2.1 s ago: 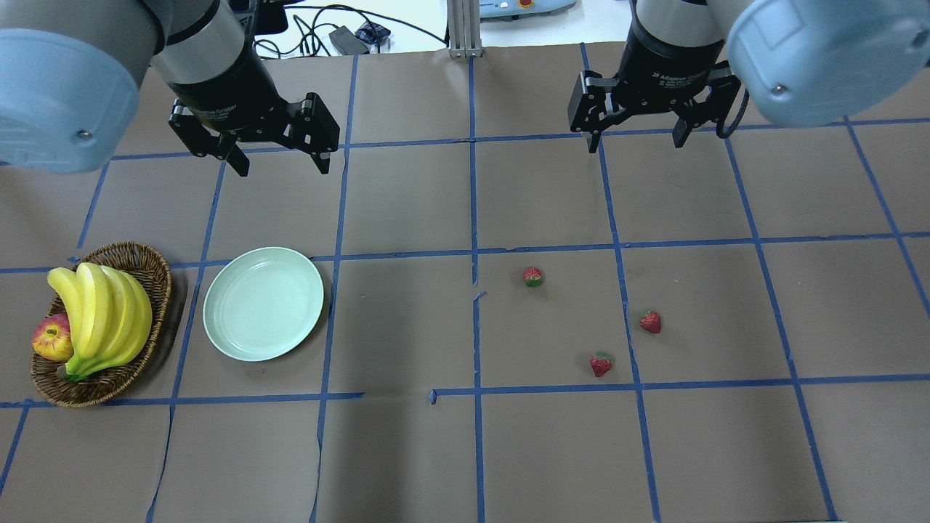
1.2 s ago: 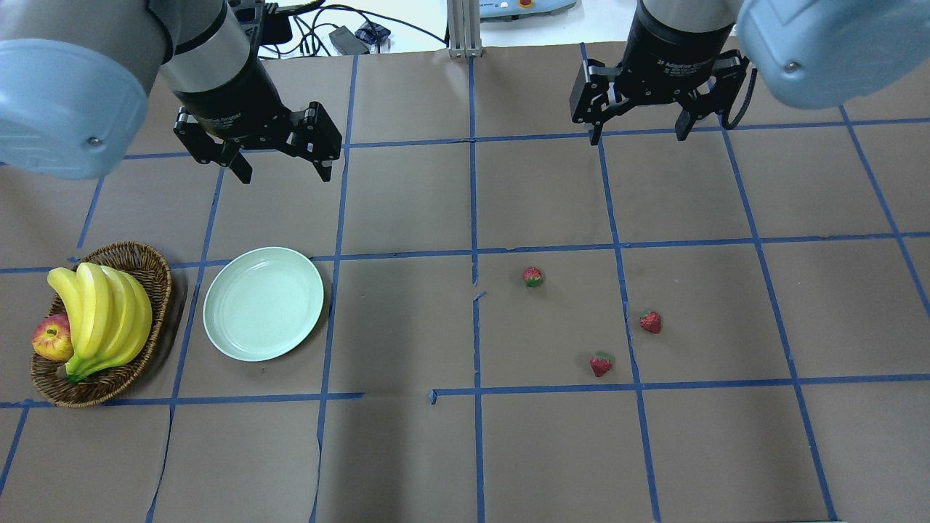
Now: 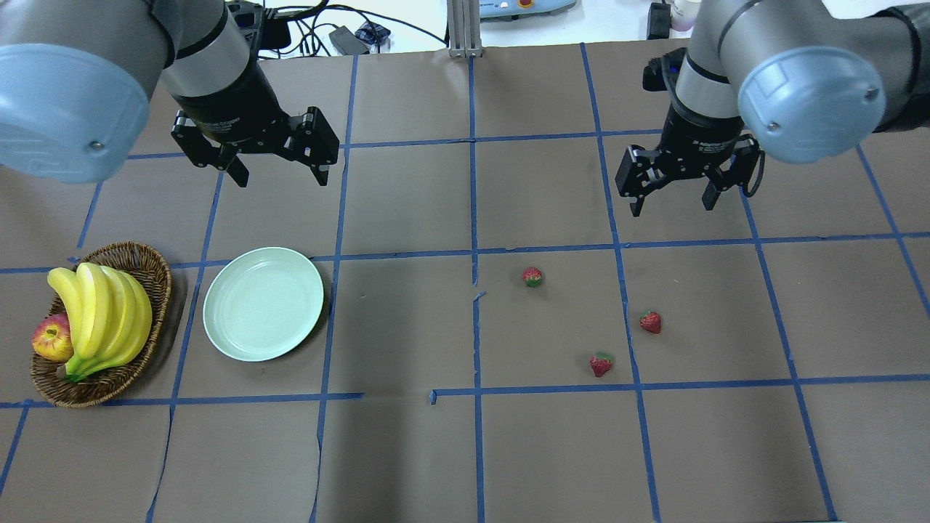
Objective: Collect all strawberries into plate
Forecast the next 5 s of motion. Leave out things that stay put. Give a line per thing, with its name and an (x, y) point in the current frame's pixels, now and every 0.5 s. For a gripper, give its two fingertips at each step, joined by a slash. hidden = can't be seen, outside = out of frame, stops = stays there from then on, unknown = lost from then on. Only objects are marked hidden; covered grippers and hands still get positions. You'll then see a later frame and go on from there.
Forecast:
red strawberry: (651, 323) (651, 323) (651, 323) (641, 300) (629, 273) (528, 279) (468, 308) (456, 315) stops
robot's right gripper: (635, 211)/(702, 206) (641, 282)/(697, 279) (629, 317)/(681, 314) (638, 320)/(667, 319) (626, 276)/(645, 276) (510, 276)/(530, 278) (451, 311)/(470, 314) (444, 297)/(493, 303) (499, 261)/(551, 267) (517, 270)/(555, 273) (520, 263)/(537, 265)

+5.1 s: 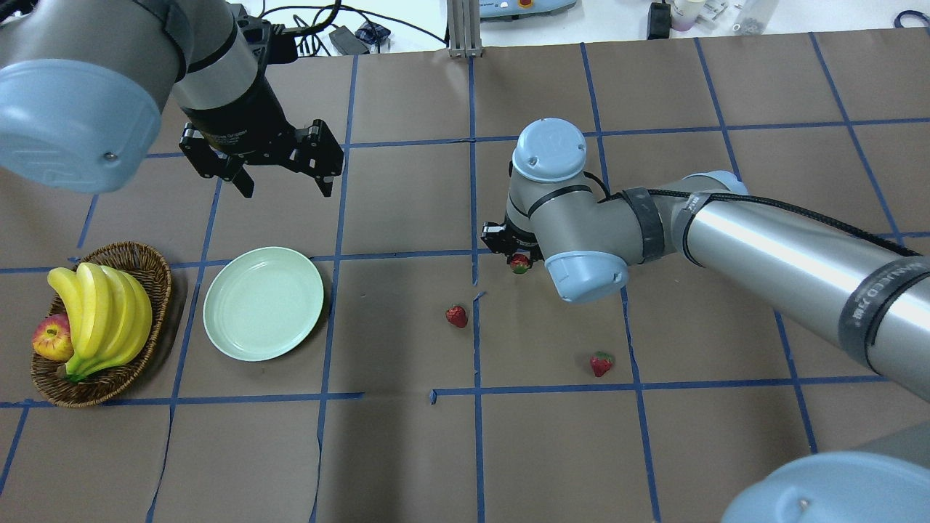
red strawberry: (520, 263) (442, 276) (426, 301) stops
red strawberry: (602, 363) (602, 363) (602, 363) (602, 363) (601, 364) (601, 364) (597, 359) (580, 335) (508, 303) (425, 292) (409, 295)
robot's right gripper: (511, 259)/(528, 262) (428, 274)/(446, 279) (409, 284)/(442, 291) (488, 245)/(542, 254) (567, 330)/(623, 325) (576, 353)/(628, 349) (590, 360)/(608, 359) (576, 338)/(595, 337) (496, 283)/(514, 286) (419, 282)/(436, 286) (393, 289)/(410, 294)

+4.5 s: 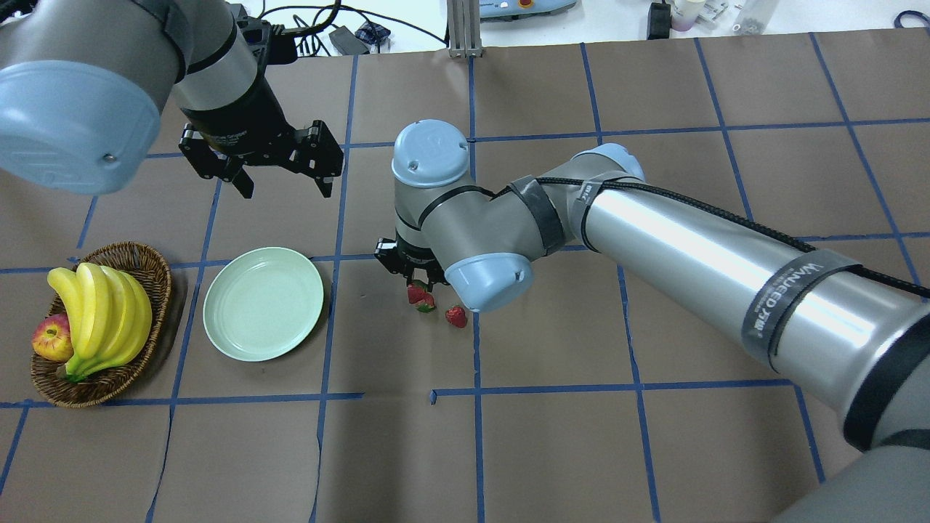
red strawberry: (417, 291) (408, 296) (398, 301) (394, 304) (394, 304) (394, 304) (394, 304) (394, 304) (393, 304) (389, 306) (384, 304)
robot's left gripper: (254, 193)/(326, 191) (254, 193)/(326, 191) (253, 192)/(325, 190) (252, 192)/(325, 190) (254, 194)/(326, 191) (262, 207)/(333, 203) (313, 267)/(372, 261) (352, 301)/(401, 299) (361, 308)/(404, 307) (368, 306)/(404, 305) (376, 305)/(395, 304)
robot's right gripper: (415, 282)/(432, 286) (392, 290)/(410, 294) (431, 268)/(487, 274) (579, 224)/(648, 224) (627, 182)/(704, 182) (634, 176)/(715, 175) stops

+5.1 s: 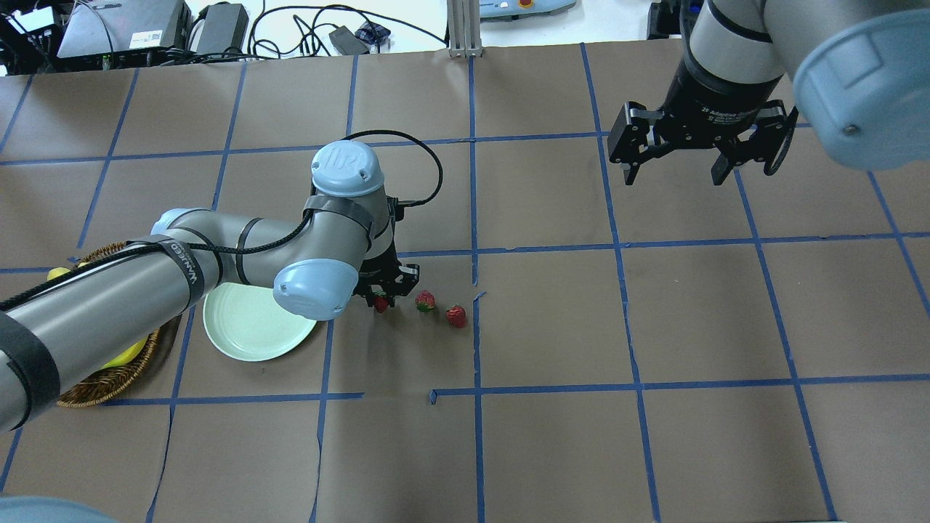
red strawberry: (426, 301) (426, 301) (426, 301) (426, 301) (425, 301) (424, 302) (418, 297) (346, 282) (284, 298) (253, 339) (250, 343)
red strawberry: (382, 302) (322, 284) (287, 272) hidden hidden hidden hidden hidden hidden (296, 273) hidden
robot's left gripper: (373, 302)/(391, 302) (315, 271)/(334, 272) (269, 278)/(293, 280) (304, 267)/(357, 268) (378, 286)/(431, 279) (395, 299)/(442, 294) (410, 301)/(429, 299) (349, 280)/(367, 280) (260, 284)/(279, 285) (272, 287)/(325, 290) (390, 297)/(443, 287)

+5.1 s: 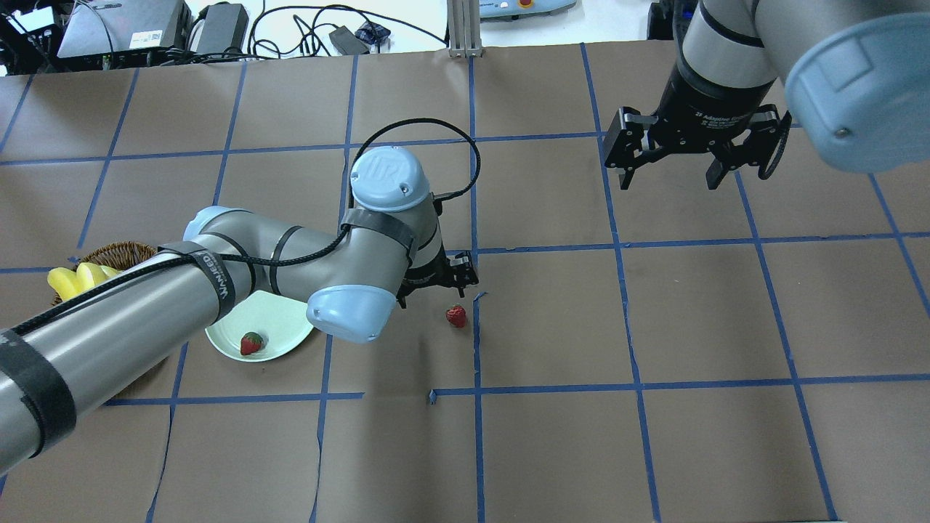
red strawberry: (456, 315) (456, 315) (448, 315) (359, 296) (290, 290) (265, 283) (258, 272) stops
robot's left gripper: (404, 301)/(456, 291) (429, 313)/(478, 301) (444, 311)/(462, 308) (368, 280)/(387, 277) (270, 290)/(299, 290) (242, 243)/(300, 242) (217, 166)/(289, 169) (206, 157)/(283, 162) (222, 176)/(298, 174) (230, 176)/(302, 172) (218, 170)/(293, 169)
robot's right gripper: (626, 183)/(706, 183) (626, 183)/(707, 183) (626, 183)/(707, 183) (626, 182)/(706, 182) (626, 181)/(706, 181) (626, 178)/(706, 179) (626, 178)/(706, 178) (627, 179)/(709, 185) (630, 154)/(715, 161) stops

